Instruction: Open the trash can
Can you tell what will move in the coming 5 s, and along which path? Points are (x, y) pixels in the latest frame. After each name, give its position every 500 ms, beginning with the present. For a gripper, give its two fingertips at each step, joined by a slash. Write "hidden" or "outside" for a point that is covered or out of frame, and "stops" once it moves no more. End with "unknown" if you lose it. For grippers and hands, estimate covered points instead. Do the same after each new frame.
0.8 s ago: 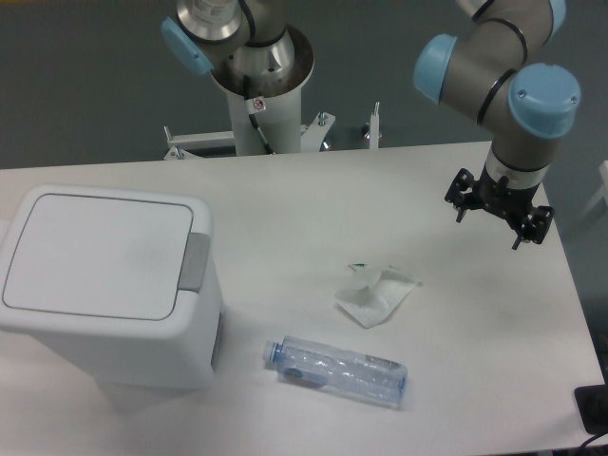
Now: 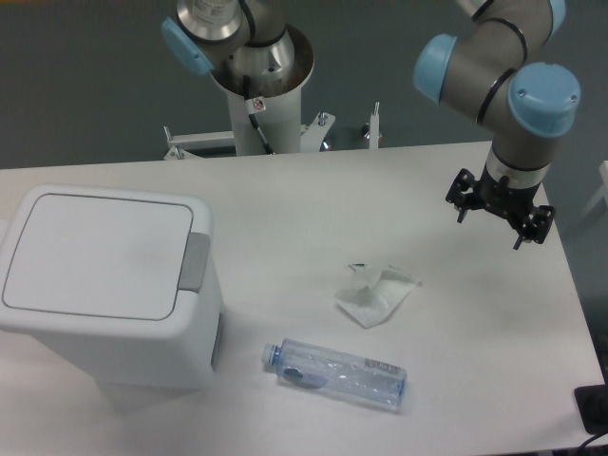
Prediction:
gripper: (516, 244)/(464, 220) (511, 234)/(459, 214) (507, 241)/(453, 222) (474, 259)/(418, 246) (445, 302)/(388, 294) (387, 313)/(324, 303) (333, 301)/(265, 285) (292, 289)/(222, 270) (278, 288)/(210, 269) (276, 288)/(208, 269) (273, 286)/(205, 267)

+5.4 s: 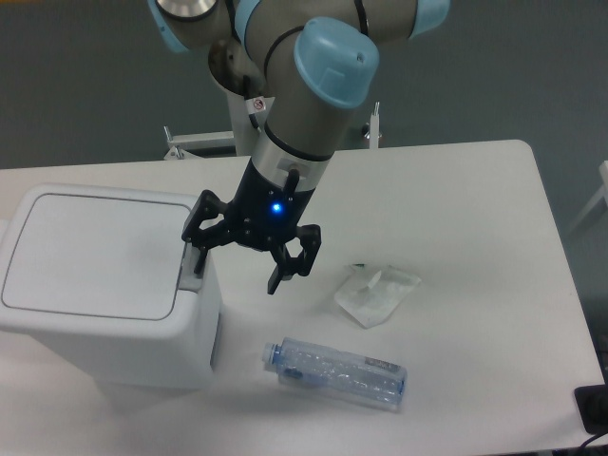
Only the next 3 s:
white trash can lid: (97, 256) (35, 224) (18, 221) stops
gripper: (268, 288)/(200, 268) (268, 289)/(201, 270) (273, 286)/(205, 267) (342, 287)/(274, 274) (437, 285)/(375, 282) (479, 272)/(420, 262) (513, 251)/(458, 231)

